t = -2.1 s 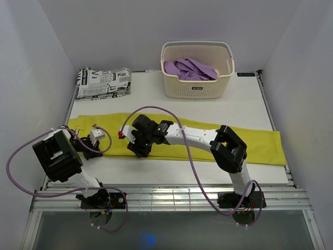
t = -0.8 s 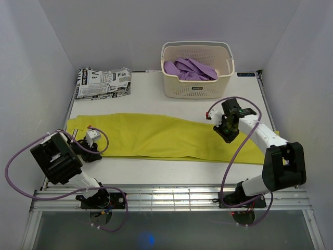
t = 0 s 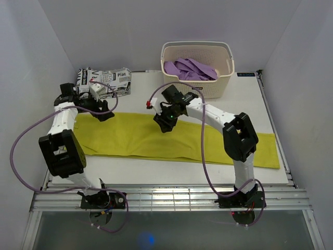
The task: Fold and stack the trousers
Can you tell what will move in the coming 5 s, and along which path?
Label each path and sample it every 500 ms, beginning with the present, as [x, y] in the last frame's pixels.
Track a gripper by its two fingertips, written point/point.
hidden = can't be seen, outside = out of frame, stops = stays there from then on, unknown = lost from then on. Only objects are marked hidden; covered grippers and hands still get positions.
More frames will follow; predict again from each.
robot's left gripper: [106, 106]/[114, 114] [125, 106]/[130, 112] [132, 118]/[133, 120] [132, 128]/[134, 135] [119, 108]/[125, 115] [112, 104]/[120, 108] [129, 113]/[137, 118] [128, 120]/[133, 123] [132, 109]/[132, 109] [126, 104]/[135, 108] [130, 109]/[137, 112]
robot's right gripper: [163, 131]/[165, 126] [163, 154]/[164, 150] [171, 121]/[174, 115] [157, 113]/[161, 106] [153, 123]/[153, 123] [148, 142]/[148, 142] stops

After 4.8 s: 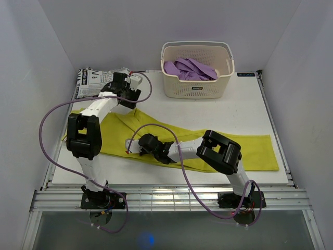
robot's left gripper: [127, 103]/[136, 107] [132, 116]/[137, 118] [131, 113]/[131, 113] [129, 111]/[136, 114] [130, 121]/[130, 121] [131, 105]/[131, 105] [128, 121]/[134, 124] [131, 115]/[131, 115] [130, 109]/[134, 111] [131, 121]/[131, 122] [131, 112]/[131, 112]

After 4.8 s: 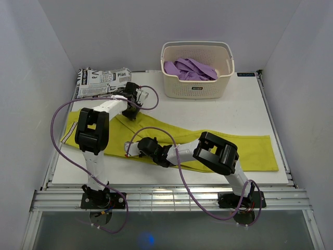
robot's left gripper: [131, 119]/[131, 119] [131, 106]/[131, 106] [129, 118]/[135, 121] [131, 120]/[131, 120] [130, 108]/[130, 108] [126, 96]/[134, 100] [93, 111]/[103, 114] [91, 138]/[100, 138] [86, 144]/[96, 142] [83, 146]/[93, 144] [83, 146]/[95, 144]
robot's right gripper: [149, 140]/[149, 140] [149, 140]/[149, 140] [149, 140]/[149, 140] [148, 142]/[149, 128] [151, 145]/[152, 130] [150, 145]/[150, 132] [163, 143]/[166, 127] [217, 161]/[225, 149] [230, 155]/[238, 147] [254, 143]/[264, 140] [261, 152]/[271, 152]

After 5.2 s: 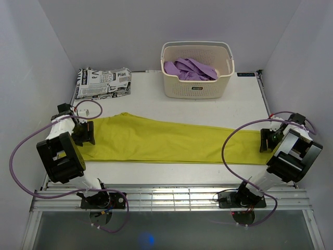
yellow trousers: [162, 142] [162, 142] [162, 142] [162, 141] [159, 141] [152, 139] [148, 139] [145, 139] [142, 139] stops
robot's left gripper: [83, 145]/[94, 143] [83, 145]/[94, 143] [83, 145]/[94, 143] [83, 143]/[95, 142] [85, 136]/[100, 134] [93, 143]/[106, 140] [92, 145]/[106, 141] [92, 146]/[106, 142] stops
robot's right gripper: [261, 151]/[273, 152] [262, 150]/[277, 151] [263, 150]/[276, 151] [265, 149]/[266, 149] [275, 135]/[276, 135] [224, 118]/[224, 118] [191, 119]/[191, 119] [168, 123]/[168, 123] [160, 131]/[160, 131] [156, 134]/[157, 134] [153, 136]/[153, 136]

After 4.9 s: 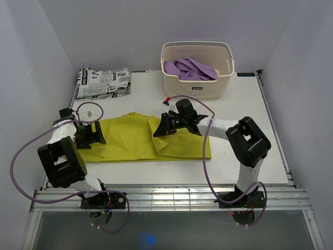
yellow trousers: [140, 139] [139, 139] [139, 139] [139, 139] [138, 139] [138, 138] [139, 138] [140, 138] [150, 138] [176, 134] [180, 133]
robot's left gripper: [91, 147]/[105, 143] [91, 147]/[105, 143] [92, 145]/[106, 140] [121, 121]/[129, 123] [143, 139]/[148, 136] [143, 136]/[149, 132] [107, 114]/[115, 110] [98, 117]/[106, 112] [85, 123]/[95, 118] [96, 139]/[104, 136] [120, 143]/[125, 139]
robot's right gripper: [154, 135]/[154, 135] [151, 137]/[151, 137] [144, 136]/[149, 136] [177, 119]/[179, 117] [190, 159]/[192, 160] [203, 139]/[210, 139] [210, 139]/[219, 140] [202, 136]/[205, 138] [220, 132]/[220, 132] [238, 123]/[238, 123] [217, 118]/[217, 118]

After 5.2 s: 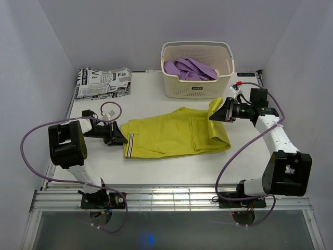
yellow trousers: [178, 133] [172, 134] [165, 136] [162, 136] [161, 136] stops
robot's left gripper: [124, 143]/[128, 141] [129, 142]/[129, 142] [129, 142]/[129, 142] [130, 143]/[130, 143] [130, 143]/[130, 143] [130, 143]/[130, 143] [118, 142]/[122, 137] [104, 131]/[110, 128] [125, 132]/[129, 130] [129, 139]/[132, 136] [126, 129]/[129, 127]
robot's right gripper: [209, 117]/[209, 117] [180, 113]/[181, 113] [152, 120]/[152, 120] [137, 125]/[137, 125] [128, 133]/[128, 133] [126, 137]/[126, 137] [125, 132]/[129, 133] [159, 114]/[165, 109] [180, 132]/[186, 130] [182, 146]/[186, 146] [182, 144]/[186, 144]

